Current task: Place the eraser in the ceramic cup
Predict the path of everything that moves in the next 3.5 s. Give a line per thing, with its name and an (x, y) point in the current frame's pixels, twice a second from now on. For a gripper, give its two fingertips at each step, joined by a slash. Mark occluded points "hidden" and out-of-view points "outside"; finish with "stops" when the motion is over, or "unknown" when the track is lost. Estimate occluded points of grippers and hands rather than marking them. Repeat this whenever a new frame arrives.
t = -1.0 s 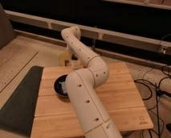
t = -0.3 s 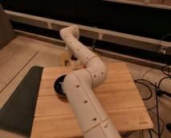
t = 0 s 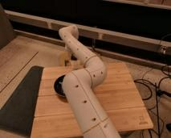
robot's right gripper: (73, 60)/(72, 60) (72, 61)/(71, 61) (71, 62)/(70, 62) (73, 64)/(70, 64) (74, 65)/(69, 64) (74, 65)/(70, 64) (76, 65)/(67, 64) (79, 64)/(64, 64)

